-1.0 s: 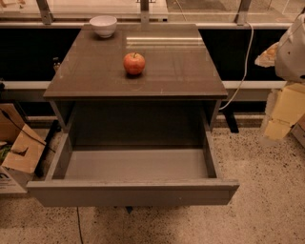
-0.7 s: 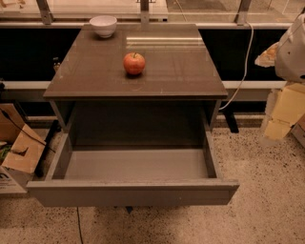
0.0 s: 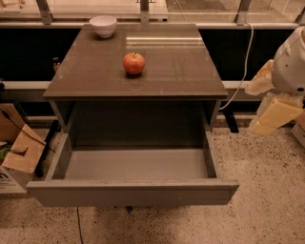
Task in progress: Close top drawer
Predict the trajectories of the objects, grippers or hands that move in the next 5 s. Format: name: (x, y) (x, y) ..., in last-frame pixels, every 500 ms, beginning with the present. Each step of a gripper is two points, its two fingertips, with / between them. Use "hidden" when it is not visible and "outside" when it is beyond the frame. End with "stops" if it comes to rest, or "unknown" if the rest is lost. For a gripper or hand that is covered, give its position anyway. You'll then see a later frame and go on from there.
gray top drawer: (134, 155) (134, 155) (134, 155) (134, 155) (134, 155) (134, 155) (134, 153) (134, 149) (134, 141) (134, 141) (135, 138)
robot gripper with yellow fingers: (246, 91)/(252, 132) (235, 126)/(238, 144) (227, 147)/(229, 157) (221, 160)/(223, 169) (214, 173)/(217, 182) (211, 188)/(211, 195) (207, 191)/(207, 198) (203, 191)/(204, 197) (202, 186)/(203, 193) (199, 182)/(199, 187) (195, 176)/(195, 181)

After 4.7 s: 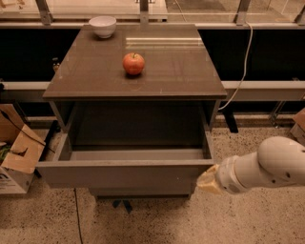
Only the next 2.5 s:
gray top drawer: (134, 141) (135, 137) (135, 132) (135, 127) (135, 124) (135, 122)
robot gripper with yellow fingers: (198, 180)/(198, 185) (193, 174)/(193, 179) (189, 164)/(188, 169) (183, 152)/(182, 157) (179, 144)/(175, 153) (177, 141)/(172, 154)

